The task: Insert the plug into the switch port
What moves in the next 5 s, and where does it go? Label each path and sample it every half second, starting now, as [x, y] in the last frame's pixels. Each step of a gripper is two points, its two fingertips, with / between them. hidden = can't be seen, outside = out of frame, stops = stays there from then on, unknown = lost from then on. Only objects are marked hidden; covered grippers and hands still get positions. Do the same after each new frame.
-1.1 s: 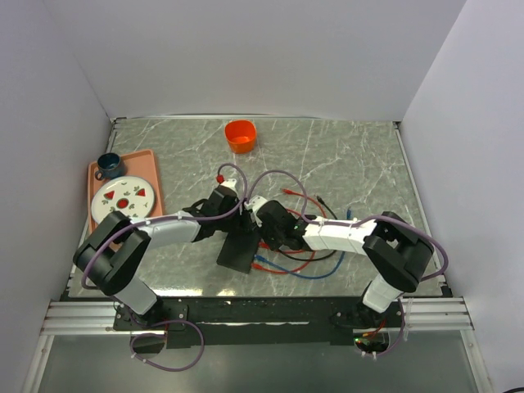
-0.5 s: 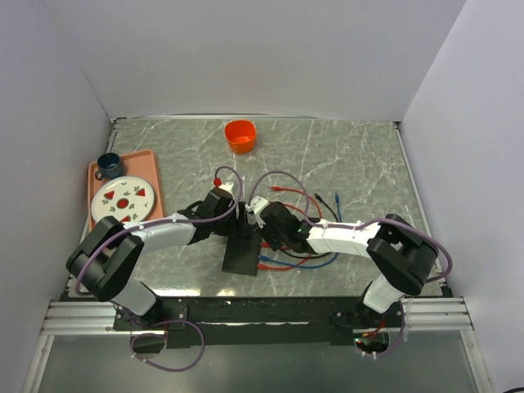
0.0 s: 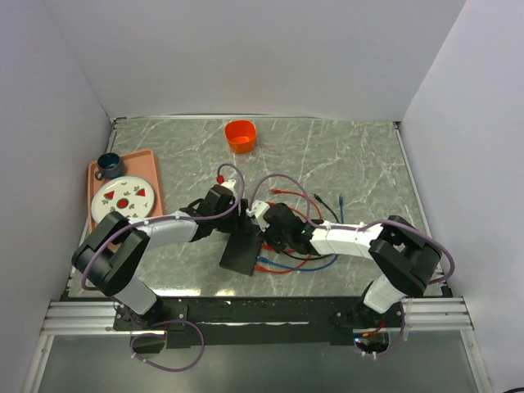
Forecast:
blue ethernet cable: [310, 244] [310, 250] [308, 257] [307, 263] [307, 264] [308, 264] [311, 260] [313, 256] [314, 252] [309, 249] [309, 249]
red ethernet cable: [291, 233] [290, 237] [288, 242] [287, 246] [287, 246] [289, 246] [293, 241] [296, 236] [296, 233] [291, 236] [291, 236]
red ethernet cable: [289, 231] [289, 234] [291, 237] [293, 240] [293, 241] [294, 240] [293, 237] [293, 234] [293, 231] stops
robot's left gripper: [237, 226]/[253, 227] [241, 223]/[256, 225] [243, 223]/[257, 226] [244, 225]/[258, 228] [247, 226]/[259, 229] [249, 222]/[261, 225] [245, 221]/[258, 223] [246, 218]/[259, 219] [244, 217]/[259, 219] [233, 220]/[253, 219] [219, 195]/[243, 194]
robot's right gripper: [268, 242]/[268, 242] [268, 244]/[268, 243] [268, 245]/[269, 244] [267, 247]/[268, 246] [268, 248]/[269, 247] [269, 246]/[269, 245] [269, 240]/[269, 239] [269, 234]/[269, 233] [269, 232]/[270, 231] [253, 216]/[263, 210] [253, 210]/[273, 198]

